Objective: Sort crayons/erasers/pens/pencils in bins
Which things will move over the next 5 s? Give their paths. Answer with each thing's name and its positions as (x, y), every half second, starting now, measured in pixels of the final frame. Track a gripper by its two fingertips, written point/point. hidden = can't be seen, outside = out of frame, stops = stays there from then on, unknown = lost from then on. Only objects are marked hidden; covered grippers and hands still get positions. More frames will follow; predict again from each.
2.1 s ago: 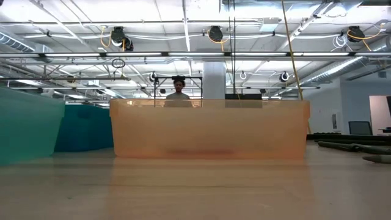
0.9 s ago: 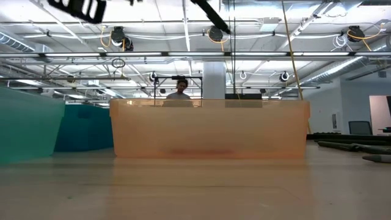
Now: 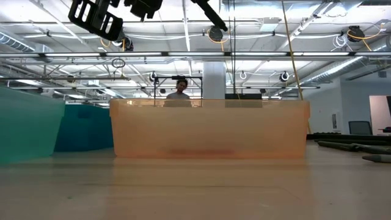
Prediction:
black click pen: (209, 11) (198, 2) hidden hidden hidden hidden hidden hidden hidden hidden hidden
black pen: (374, 149) (374, 149) (374, 149) (374, 149) (374, 149) (374, 149) (374, 149) (374, 149) (375, 149) (376, 149) (339, 86)
robot's left gripper: outside outside outside outside outside outside outside outside (35, 39)/(15, 23) (42, 36)/(26, 19) (67, 2)/outside
robot's right gripper: outside outside outside outside outside outside (297, 1)/(313, 10) (359, 86)/(385, 81) (354, 138)/(381, 138) (379, 156)/outside (321, 88)/(323, 88)

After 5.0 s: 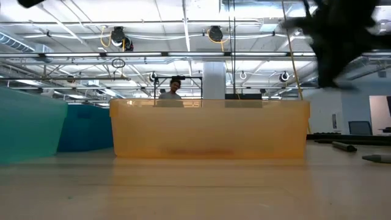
black pen: (344, 147) (344, 147) (344, 147) (344, 147) (344, 147) (344, 147) (344, 147) (337, 139) (300, 99) (263, 60) hidden
robot's left gripper: (67, 2)/outside outside outside outside outside outside outside outside outside outside outside
robot's right gripper: (321, 88)/(323, 88) outside outside outside outside outside (310, 68)/(328, 68) (335, 138)/(360, 135) (346, 151)/(350, 150) (246, 57)/(247, 58) outside

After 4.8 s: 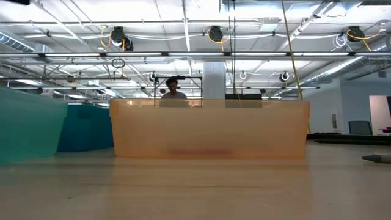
long dark pencil: (353, 142) (353, 142) (353, 142) (353, 142) (353, 142) (353, 142) (353, 142) (353, 142) (353, 142) (324, 107) (287, 62)
robot's left gripper: outside outside outside outside outside outside outside outside outside (23, 10)/outside outside
robot's right gripper: outside outside outside outside outside outside (263, 50)/(272, 50) (325, 113)/(328, 110) (359, 146)/(363, 145) (343, 140)/(344, 140) (270, 30)/(271, 31)

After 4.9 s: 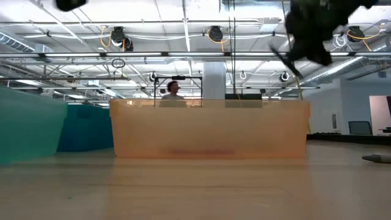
gray crayon: (382, 159) (382, 159) (382, 159) (382, 159) (382, 159) (382, 159) (382, 159) (379, 143) (363, 65) (353, 18) hidden
robot's right gripper: (286, 65)/(286, 66) outside outside outside outside outside/(315, 19) outside outside outside (243, 25)/(243, 27) (210, 122)/(210, 121)

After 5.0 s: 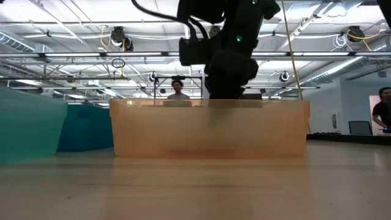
robot's left gripper: outside outside (153, 6)/(153, 5) (148, 8)/(148, 5) (120, 24)/(120, 21) (104, 30)/(102, 28) (84, 35)/(79, 33) (83, 47)/(78, 44) stops
robot's right gripper: (210, 122)/(210, 121) (209, 0)/(211, 8) (279, 6)/(278, 10) (314, 4)/(310, 9) (318, 2)/(314, 6) (319, 22)/(315, 25) (330, 23)/(324, 26) (321, 44)/(316, 47) (303, 67)/(301, 69) (304, 67)/(301, 69) (302, 40)/(300, 43)

